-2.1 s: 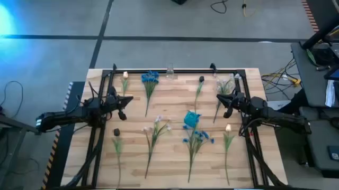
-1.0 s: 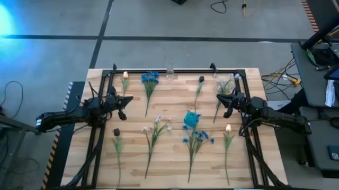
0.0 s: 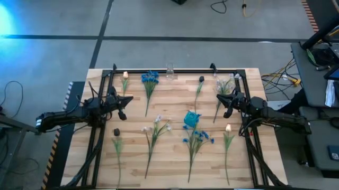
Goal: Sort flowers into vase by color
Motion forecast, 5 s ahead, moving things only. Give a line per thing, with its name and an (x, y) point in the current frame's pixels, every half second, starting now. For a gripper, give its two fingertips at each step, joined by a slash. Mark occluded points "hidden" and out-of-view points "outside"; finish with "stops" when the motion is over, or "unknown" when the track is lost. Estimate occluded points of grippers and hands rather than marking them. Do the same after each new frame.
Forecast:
black tulip: (199, 93) (199, 93) (199, 93) (199, 93) (199, 93) (199, 93) (199, 93) (197, 91) (195, 78) (178, 51) (172, 44)
robot's right gripper: (216, 97)/(216, 96) (216, 97)/(216, 96) (216, 97)/(216, 96) (215, 96)/(215, 96) (211, 93)/(211, 93) (203, 90)/(206, 89) (196, 89)/(201, 89) (194, 90)/(198, 90) (191, 73)/(191, 73) (176, 51)/(176, 51) (169, 43)/(169, 43)

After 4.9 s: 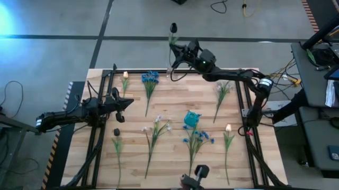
black tulip: (172, 45) (170, 43) (169, 49) (168, 54) (162, 57) (159, 57) stops
robot's left gripper: (134, 100)/(134, 100) (134, 100)/(134, 100) (134, 101)/(134, 101) (135, 101)/(135, 101) (137, 103)/(137, 103) (139, 99)/(139, 99) (144, 98)/(144, 99) (145, 94)/(148, 98) (145, 92)/(147, 94) (143, 95)/(143, 95) (143, 94)/(144, 96)
robot's right gripper: (171, 44)/(171, 44) (169, 41)/(169, 41) (167, 49)/(167, 49) (167, 55)/(168, 53) (171, 58)/(174, 55) (180, 62)/(180, 62) (191, 68)/(192, 68) (194, 70)/(194, 70) (194, 70)/(194, 70) (194, 72)/(194, 72) (190, 77)/(190, 76)

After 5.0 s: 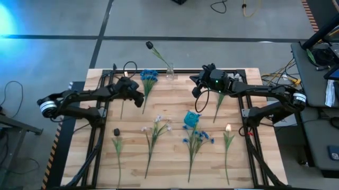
blue flower bunch: (148, 86) (149, 86) (149, 86) (150, 86) (151, 85) (155, 82) (156, 77) (159, 75) (160, 75) (165, 72) (176, 53)
robot's left gripper: (143, 94)/(144, 96) (144, 96)/(148, 99) (144, 96)/(147, 99) (145, 96)/(148, 100) (148, 96)/(149, 98) (145, 94)/(145, 94) (149, 92)/(149, 92) (157, 91)/(157, 91) (159, 92)/(159, 92) (157, 88)/(157, 91) (155, 89)/(155, 94)
robot's right gripper: (190, 77)/(190, 76) (190, 76)/(190, 76) (190, 76)/(190, 76) (190, 76)/(190, 76) (190, 76)/(190, 76) (188, 79)/(188, 79) (175, 85)/(175, 85) (162, 88)/(164, 84) (157, 88)/(158, 84) (157, 81)/(157, 81) (170, 58)/(170, 57)

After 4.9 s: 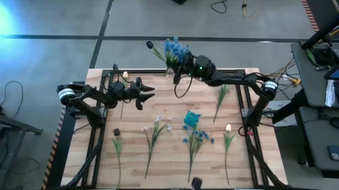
blue flower bunch: (175, 55) (179, 44) (176, 45) (171, 53) (169, 56) (168, 58) (167, 60) stops
robot's right gripper: (167, 62)/(167, 62) (173, 49)/(173, 49) (170, 53)/(170, 53) (168, 56)/(171, 54) (170, 58)/(173, 54) (176, 59)/(180, 54) (190, 63)/(195, 58) (206, 84)/(212, 82) (216, 98)/(222, 98) (218, 96)/(223, 96) (217, 90)/(217, 90)

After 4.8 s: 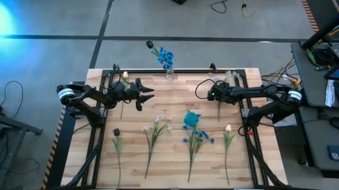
white flower bunch: (222, 91) (209, 89) (195, 87) (188, 90) (185, 96) (187, 97) (191, 96) stops
robot's left gripper: (154, 91)/(154, 95) (153, 91)/(153, 96) (153, 92)/(153, 95) (152, 93)/(152, 95) (150, 93)/(151, 95) (147, 93)/(148, 95) (140, 87)/(142, 89) (134, 85)/(135, 87) (128, 85)/(132, 89) (126, 87)/(130, 90) (122, 89)/(126, 91)
robot's right gripper: (219, 94)/(220, 94) (203, 86)/(204, 86) (195, 95)/(195, 95) (190, 99)/(190, 99) (188, 104)/(188, 104) (187, 105)/(190, 102) (192, 105)/(196, 99) (195, 110)/(199, 102) (199, 114)/(202, 106) (211, 115)/(213, 110) (212, 113)/(212, 113)

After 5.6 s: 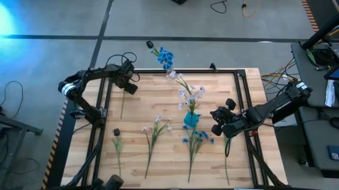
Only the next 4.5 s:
cream tulip: (124, 92) (124, 92) (124, 92) (124, 92) (124, 92) (124, 91) (129, 79) (136, 90) (144, 108) (154, 120)
robot's left gripper: (125, 88)/(127, 89) (127, 88)/(127, 88) (125, 86)/(126, 86) (122, 85)/(126, 87) (124, 84)/(126, 85) (126, 83)/(126, 83) (130, 72)/(130, 72) (135, 90)/(135, 90) (142, 108)/(142, 108) (153, 121)/(153, 121)
robot's right gripper: (210, 113)/(210, 113) (210, 112)/(210, 112) (210, 112)/(210, 112) (210, 112)/(210, 112) (210, 112)/(210, 112) (210, 113)/(210, 112) (210, 113)/(210, 112) (206, 117)/(207, 117) (197, 124)/(197, 123) (186, 132)/(186, 131)

